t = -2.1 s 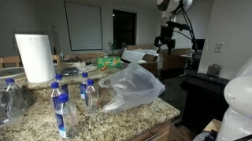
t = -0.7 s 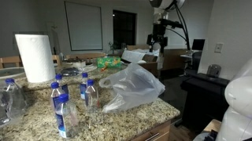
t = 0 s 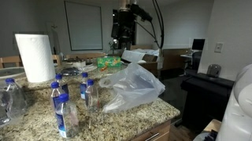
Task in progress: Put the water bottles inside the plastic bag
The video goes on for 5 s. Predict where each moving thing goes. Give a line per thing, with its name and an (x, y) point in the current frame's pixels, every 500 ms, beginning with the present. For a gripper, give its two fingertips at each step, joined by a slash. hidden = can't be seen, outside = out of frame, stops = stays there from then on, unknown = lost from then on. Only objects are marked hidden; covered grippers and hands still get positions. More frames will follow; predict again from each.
clear water bottle with blue cap: (92, 98) (92, 98) (91, 98) (90, 98) (88, 98) (76, 100) (72, 103) stops
clear water bottle with blue cap: (59, 101) (59, 101) (59, 101) (59, 101) (58, 101) (52, 102) (49, 103) stops
gripper: (128, 51)/(117, 49) (120, 59)/(109, 59) (117, 60)/(105, 60) (102, 70)/(90, 72) (94, 91)/(81, 98) (89, 78)/(76, 84) (90, 71)/(77, 76) (91, 73)/(78, 77) (89, 74)/(76, 78) (86, 73)/(79, 75) (88, 73)/(81, 75)

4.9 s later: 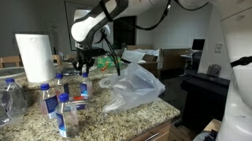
clear water bottle with blue cap: (86, 87) (86, 87) (86, 87) (86, 87) (90, 85) (93, 85) (106, 85) (110, 80) (115, 84) (120, 88) (122, 88)
gripper: (87, 73)/(81, 75) (91, 71)/(79, 75) (89, 74)/(81, 77) (88, 75)/(83, 76) (90, 72)/(86, 74) (90, 71)/(86, 74) (101, 72)/(97, 76) (102, 68)/(100, 72) (103, 72)/(102, 78) (109, 83)/(110, 88) (111, 85)/(112, 90)

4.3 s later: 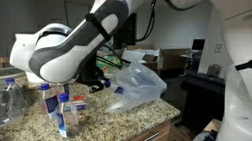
clear water bottle with blue cap: (119, 88) (121, 88) (124, 89) (125, 90) (122, 93) stops
gripper: (108, 80)/(108, 85) (111, 85)/(111, 91) (113, 83)/(114, 88) (116, 78)/(117, 85) (114, 71)/(115, 85) (110, 71)/(106, 84) (97, 74)/(86, 84) (75, 63)/(56, 68) (55, 70)/(29, 70) (63, 83)/(39, 87) (70, 91)/(46, 98)

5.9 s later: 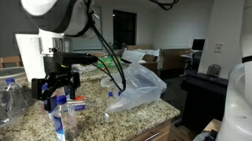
clear water bottle with blue cap: (65, 120) (64, 121) (66, 115) (79, 103) (94, 95) (106, 92) (115, 92) (125, 92) (131, 93) (132, 94) (133, 95)
gripper: (72, 99)/(50, 109) (66, 101)/(54, 107) (67, 100)/(59, 104) (78, 86)/(73, 90) (89, 82)/(86, 87) (98, 79)/(97, 84) (108, 77)/(108, 82) (116, 83)/(118, 88) (124, 85)/(126, 90) (124, 82)/(129, 92) (116, 84)/(118, 98)

